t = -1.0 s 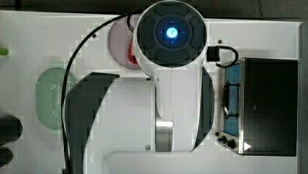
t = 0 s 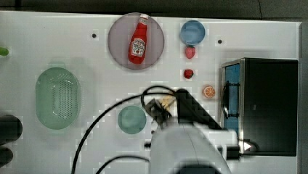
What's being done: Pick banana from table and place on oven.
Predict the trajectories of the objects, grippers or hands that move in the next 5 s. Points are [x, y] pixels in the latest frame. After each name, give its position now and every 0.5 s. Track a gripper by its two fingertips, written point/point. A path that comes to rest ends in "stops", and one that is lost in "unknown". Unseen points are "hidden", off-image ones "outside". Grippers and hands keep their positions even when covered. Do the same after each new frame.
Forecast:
peeled yellow banana: [167, 101] hidden hidden hidden [167, 101] hidden hidden hidden hidden hidden [289, 98]
gripper: [183, 136]/[159, 109] [170, 118]/[153, 100] [168, 113]/[153, 97] [168, 109]/[153, 95] [165, 118]/[155, 107] [165, 105]/[160, 99] [167, 106]/[160, 99] [174, 102]/[165, 92] [192, 93]/[184, 82] [236, 104]/[230, 94] [277, 110]/[269, 101]

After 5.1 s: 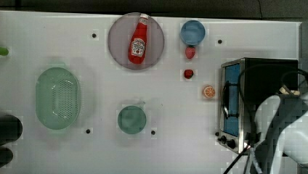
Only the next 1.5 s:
gripper: [283, 113]/[275, 106] [288, 120]/[274, 107] [294, 116]/[272, 98] [293, 107]/[267, 88]

